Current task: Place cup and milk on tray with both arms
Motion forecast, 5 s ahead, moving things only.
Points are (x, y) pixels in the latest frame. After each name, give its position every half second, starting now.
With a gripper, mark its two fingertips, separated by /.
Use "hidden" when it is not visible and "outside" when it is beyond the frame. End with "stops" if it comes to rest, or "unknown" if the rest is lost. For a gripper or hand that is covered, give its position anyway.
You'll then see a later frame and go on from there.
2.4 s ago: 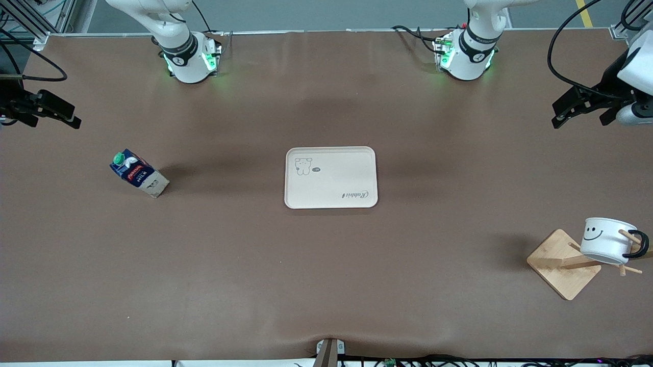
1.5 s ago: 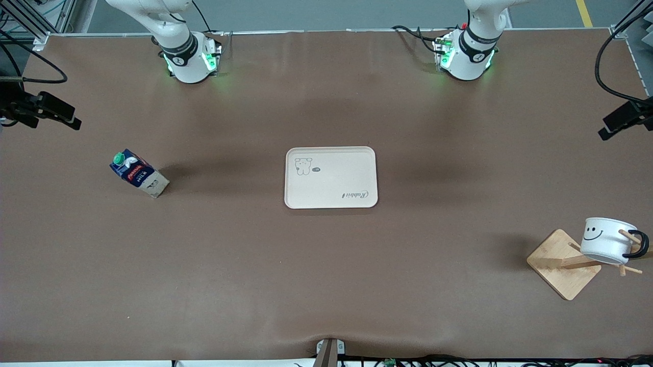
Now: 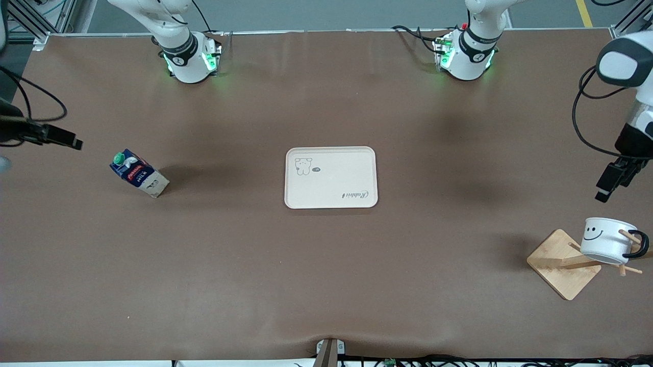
blue and white milk carton: (140, 173) (140, 173) (140, 173) (140, 173) (140, 173) (140, 173) (140, 173) (139, 172) (138, 167) (137, 161) (133, 160)
white smiley mug: (611, 241) (611, 241) (611, 242) (609, 243) (590, 235) (562, 223) (526, 208) (482, 194) (420, 182) (372, 169) (360, 157)
robot's left gripper: (603, 201)/(622, 186) (588, 227)/(605, 214) (589, 231)/(597, 226) (589, 231)/(592, 230) (575, 229)/(577, 228) (554, 208)/(556, 207) (519, 195)/(522, 194) (465, 181)/(467, 180) (406, 171)/(408, 170) (353, 161)/(355, 160) (348, 155)/(349, 153)
robot's right gripper: (45, 142)/(80, 147) (58, 148)/(89, 157) (68, 141)/(95, 157) (87, 146)/(114, 166) (96, 148)/(121, 167) (103, 150)/(127, 168) (112, 153)/(135, 171) (116, 153)/(138, 171) (121, 156)/(135, 166) (112, 149)/(127, 157) (104, 140)/(119, 148)

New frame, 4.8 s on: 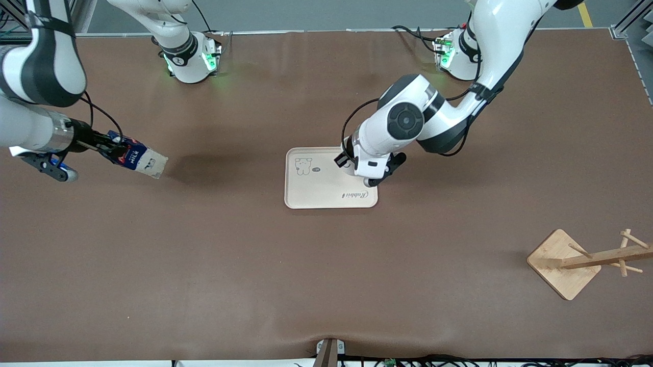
blue and white milk carton: (137, 156) (129, 167) (128, 180) (149, 184) (189, 176) (251, 168) (299, 168) (307, 166) stops
robot's left gripper: (344, 156)/(346, 155) (349, 154)/(350, 152) (348, 155)/(350, 153) (347, 159)/(349, 158) (339, 174)/(355, 160) (375, 182)/(400, 161) (431, 191)/(458, 172) (456, 194)/(485, 177) (508, 184)/(543, 171) (531, 168)/(570, 155) (538, 156)/(579, 145)
robot's right gripper: (110, 140)/(125, 148) (97, 148)/(112, 157) (97, 164)/(112, 172) (121, 168)/(137, 174) (157, 161)/(176, 165) (231, 153)/(250, 153) (293, 152)/(311, 155) (295, 157)/(312, 160) (295, 158)/(312, 160) (292, 159)/(313, 161) (288, 161)/(317, 164)

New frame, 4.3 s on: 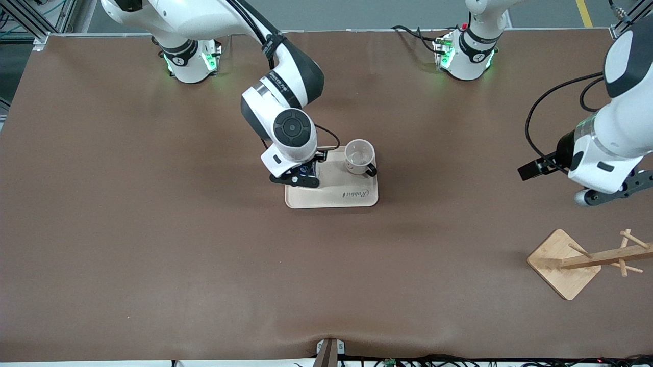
robot's left gripper: (524, 175)/(561, 161) (540, 162)/(580, 150) (539, 151)/(580, 140) (541, 150)/(583, 142) (545, 151)/(588, 143) (550, 143)/(594, 135) (547, 114)/(590, 109) (545, 109)/(590, 106) (549, 112)/(593, 110) (549, 115)/(592, 113) (552, 116)/(596, 114)
robot's right gripper: (294, 157)/(310, 159) (287, 162)/(316, 164) (290, 162)/(320, 165) (277, 156)/(309, 160) (228, 165)/(263, 174) (143, 155)/(181, 164) (73, 143)/(113, 145) (47, 130)/(88, 122) (55, 123)/(96, 120) stops

